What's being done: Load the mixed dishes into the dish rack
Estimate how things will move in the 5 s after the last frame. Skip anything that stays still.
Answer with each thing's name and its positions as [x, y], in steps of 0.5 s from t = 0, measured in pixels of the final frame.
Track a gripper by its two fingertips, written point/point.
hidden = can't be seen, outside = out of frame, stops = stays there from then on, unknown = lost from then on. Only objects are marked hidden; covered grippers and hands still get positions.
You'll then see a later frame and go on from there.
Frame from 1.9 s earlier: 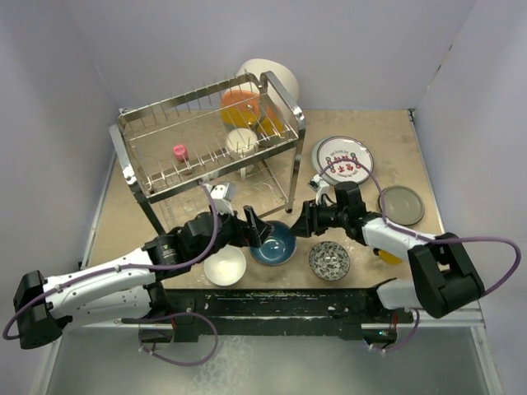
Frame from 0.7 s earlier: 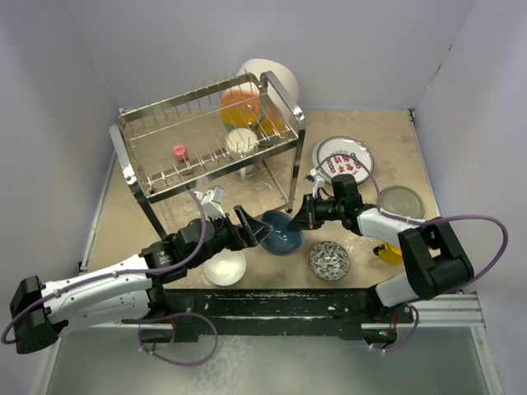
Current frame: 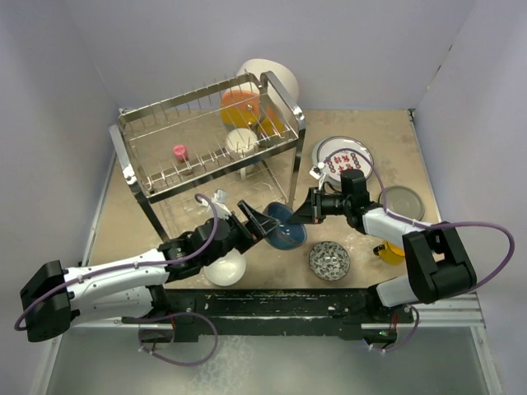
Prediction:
blue bowl: [285, 226] [285, 226] [284, 227] [283, 227] [282, 228] [280, 228] [273, 228] [264, 222] [256, 212] [251, 203] [244, 199]
robot's left gripper: [262, 234]/[278, 221] [268, 231]/[282, 218] [268, 233]/[281, 219] [270, 236]/[284, 221] [272, 236]/[285, 223] [271, 236]/[283, 223] [260, 238]/[273, 228] [246, 235]/[261, 226] [242, 218]/[258, 210] [239, 210]/[257, 202] [228, 204]/[247, 196]
robot's right gripper: [288, 220]/[288, 220] [287, 219]/[287, 219] [287, 219]/[288, 219] [288, 217]/[288, 217] [286, 220]/[286, 219] [285, 218]/[286, 218] [280, 215]/[286, 210] [289, 211]/[294, 205] [298, 206]/[302, 200] [301, 204]/[305, 198] [302, 204]/[306, 198]

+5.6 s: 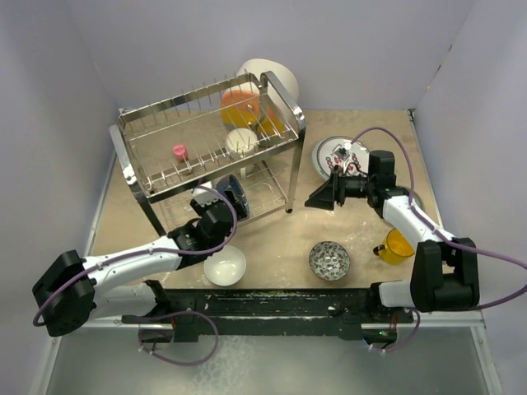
blue bowl: [233, 197] [241, 197] [248, 197] [244, 197] [235, 196] [226, 192] [222, 188] [218, 184] [213, 182] [201, 184] [186, 189]
robot's left gripper: [219, 203]/[240, 196] [217, 196]/[227, 194] [223, 195]/[226, 195] [219, 193]/[221, 193] [213, 187]/[215, 188] [208, 177]/[211, 178] [208, 175]/[210, 176] [208, 174]/[209, 175] [198, 178]/[199, 178] [195, 179]/[197, 180] [199, 183]/[202, 185]

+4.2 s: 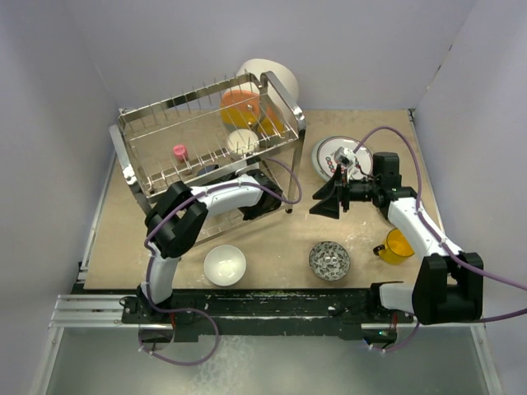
blue bowl: [212, 181] [196, 186] [185, 191] [188, 193] [189, 193] [189, 193] [189, 193] [188, 193] [188, 192] [191, 190] [212, 195]
robot's left gripper: [197, 178]/[198, 179] [195, 179]/[198, 181] [202, 185]/[205, 187] [214, 201]/[224, 207] [230, 222]/[257, 234] [239, 215]/[265, 233] [210, 199]/[233, 210] [205, 192]/[220, 201] [208, 196]/[217, 202] [215, 202]/[215, 202] [234, 208]/[235, 209]

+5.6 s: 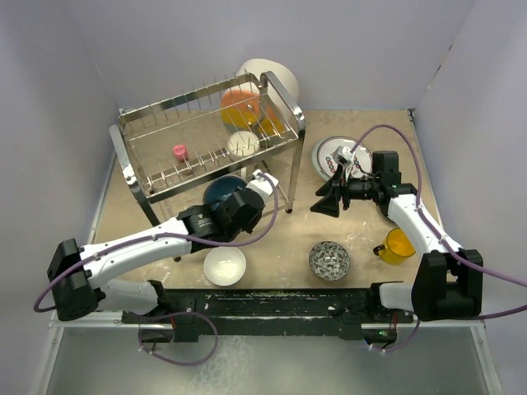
blue bowl: [225, 196] [239, 207] [261, 212] [272, 214] [274, 213] [275, 210] [277, 207] [281, 204] [282, 203] [285, 203] [287, 202]
robot's left gripper: [250, 209]/[251, 210] [260, 220]/[261, 220] [277, 223]/[278, 223] [286, 226]/[287, 226] [292, 227]/[293, 227] [295, 225]/[296, 225] [299, 220]/[300, 221] [303, 218]/[304, 219] [304, 216]/[305, 217] [312, 216]/[313, 216] [314, 216]/[315, 216]
robot's right gripper: [310, 208]/[316, 193] [306, 212]/[310, 198] [297, 208]/[299, 203] [290, 210]/[296, 207] [289, 208]/[295, 206] [287, 210]/[293, 208] [285, 210]/[291, 210] [286, 208]/[292, 207] stops

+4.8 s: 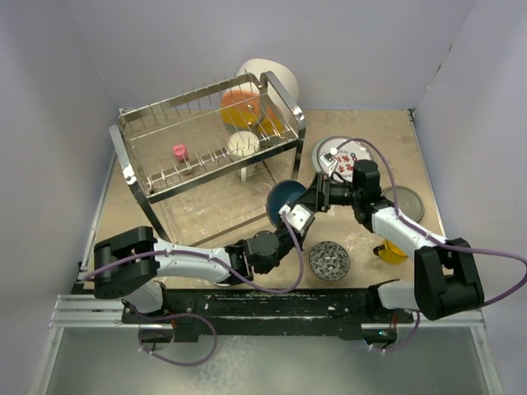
blue bowl: [287, 202] [287, 202] [288, 202] [290, 202] [291, 202] [282, 219] [269, 230] [254, 232] [244, 225] [240, 220] hidden
robot's left gripper: [314, 215]/[315, 216] [314, 216]/[315, 217] [314, 215]/[318, 219] [314, 213]/[325, 223] [298, 217]/[310, 230] [296, 197]/[306, 213] [283, 185]/[295, 201] [271, 182]/[283, 197] [268, 183]/[280, 197] [264, 185]/[276, 199] [262, 185]/[273, 199]
robot's right gripper: [287, 206]/[294, 207] [288, 207]/[293, 208] [290, 206]/[295, 207] [290, 205]/[296, 207] [291, 205]/[297, 206] [278, 219]/[286, 217] [264, 235]/[272, 229] [249, 234]/[258, 227] [239, 222]/[251, 219] [225, 207]/[239, 205] [217, 200]/[234, 197]

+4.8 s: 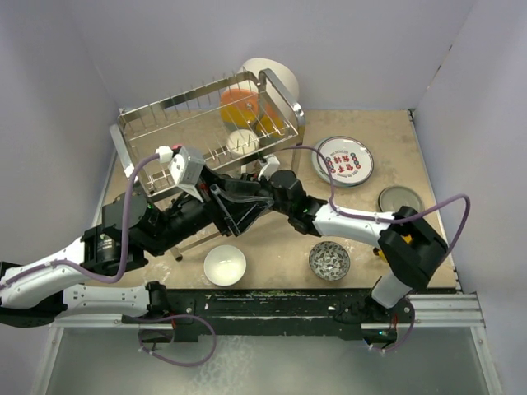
robot's left gripper: [262, 185]/[273, 198] [261, 185]/[273, 199] [258, 185]/[270, 199] [257, 185]/[269, 198] [256, 185]/[267, 198] [254, 185]/[265, 198] [251, 186]/[262, 200] [248, 187]/[259, 201] [248, 188]/[259, 201] [246, 190]/[257, 204] [244, 192]/[255, 206]
robot's right gripper: [221, 200]/[236, 197] [214, 199]/[231, 195] [211, 193]/[229, 184] [214, 191]/[232, 179] [210, 192]/[225, 176] [208, 195]/[218, 176] [204, 201]/[214, 177] [200, 212]/[205, 185] [198, 229]/[197, 199] [198, 226]/[197, 216] [201, 223]/[201, 222]

